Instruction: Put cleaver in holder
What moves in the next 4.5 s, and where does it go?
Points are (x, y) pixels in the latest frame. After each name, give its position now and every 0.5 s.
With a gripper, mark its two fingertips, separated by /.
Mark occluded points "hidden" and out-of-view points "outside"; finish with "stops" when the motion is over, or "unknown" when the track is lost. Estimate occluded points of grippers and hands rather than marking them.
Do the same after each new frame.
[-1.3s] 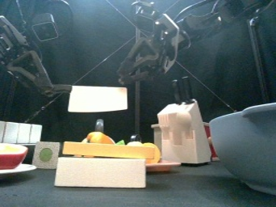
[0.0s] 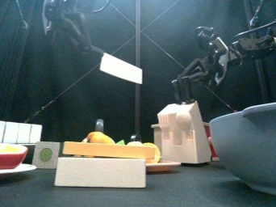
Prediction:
white cleaver with black handle: (118, 67) (130, 75) (143, 84) (146, 87) (146, 88) (144, 88) (145, 89) (148, 93) (153, 94) (160, 97)
wooden knife block: (183, 134) (183, 134) (183, 134) (183, 134) (183, 134) (183, 134) (184, 134) (188, 134) (189, 134) (191, 134)
robot's left gripper: (87, 41)/(89, 33) (101, 49)/(104, 42) (114, 57)/(117, 50) (117, 60)/(121, 53) (117, 61)/(121, 55) (116, 59)/(120, 52) (116, 64)/(120, 57) (118, 66)/(122, 59) (126, 66)/(131, 60) (137, 68)/(144, 60)
robot's right gripper: (180, 79)/(180, 81) (185, 91)/(185, 93) (184, 98)/(185, 99) (183, 97)/(183, 99) (183, 97)/(183, 99) (183, 98)/(183, 99) (184, 100)/(184, 102) stops

